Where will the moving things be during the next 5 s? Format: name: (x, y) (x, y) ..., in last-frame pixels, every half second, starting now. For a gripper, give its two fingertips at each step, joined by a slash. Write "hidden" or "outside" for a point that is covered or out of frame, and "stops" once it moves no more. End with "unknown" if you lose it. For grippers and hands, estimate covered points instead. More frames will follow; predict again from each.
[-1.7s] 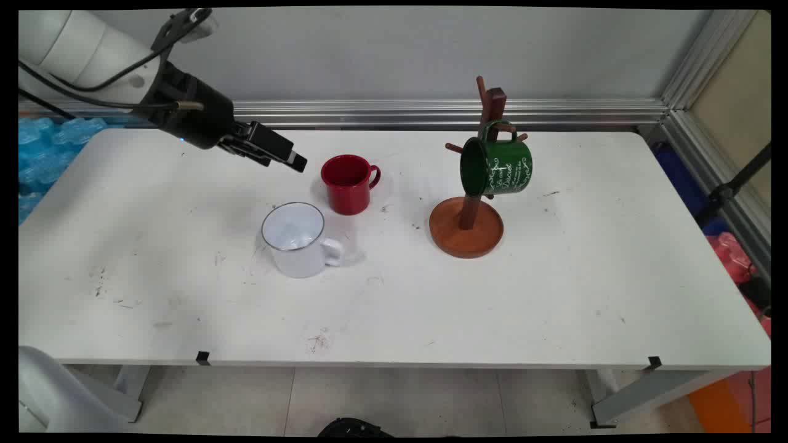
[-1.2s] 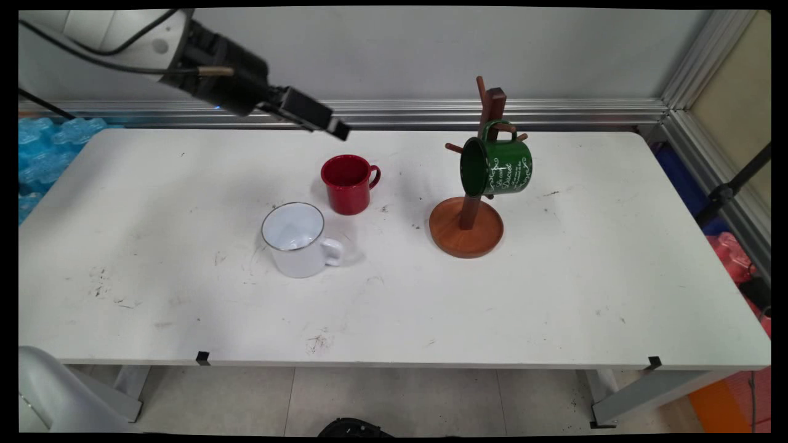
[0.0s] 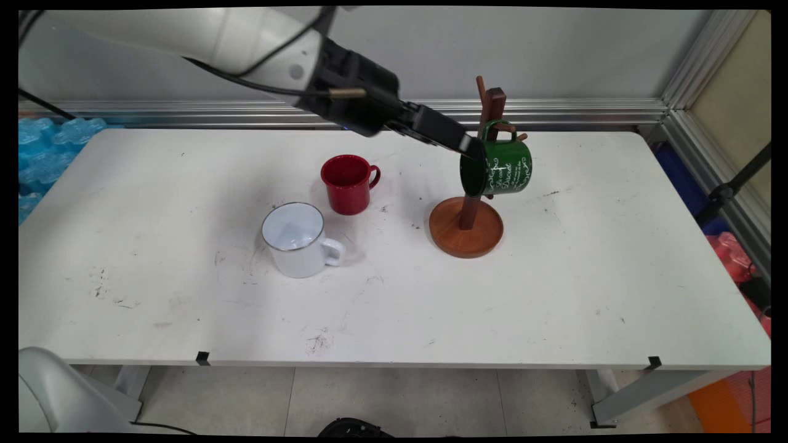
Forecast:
green mug with white lettering: (497, 164) (497, 164) (497, 164) (497, 164) (496, 164) (496, 160) (496, 156) (498, 152) (504, 150) stops
robot gripper: (481, 151)/(442, 144) (506, 178)/(479, 161) (519, 185)/(494, 163) (524, 187)/(504, 166) (515, 183)/(507, 174) (513, 177)/(508, 171) (514, 169)/(508, 164) (517, 163)/(511, 158) (525, 160)/(518, 155) (534, 158)/(527, 153) (530, 163)/(522, 157)

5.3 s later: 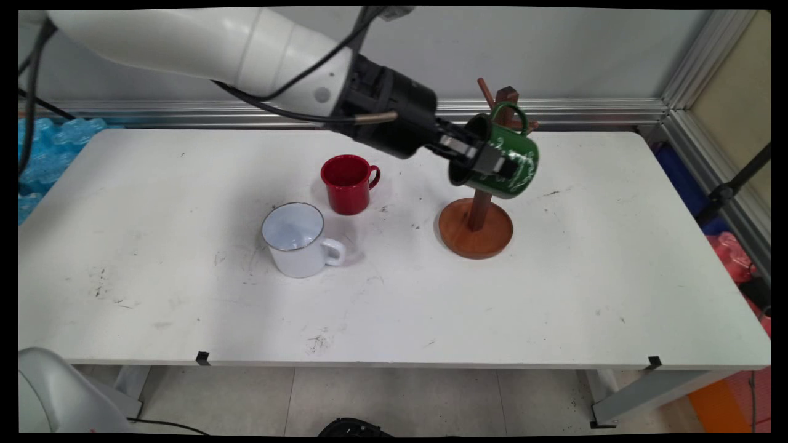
green mug with white lettering: (495, 155) (450, 166) (417, 185) (400, 216) (388, 243) (369, 262) (351, 276) (340, 284) (344, 286) (348, 289) (351, 291)
robot gripper: (513, 171)/(506, 165) (462, 187)/(456, 180) (425, 209)/(422, 201) (405, 241)/(404, 232) (390, 270)/(390, 259) (369, 290)/(369, 279) (352, 304)/(353, 293) (346, 312)/(344, 301) (353, 314)/(350, 303) (360, 316)/(357, 305) (365, 317)/(361, 306)

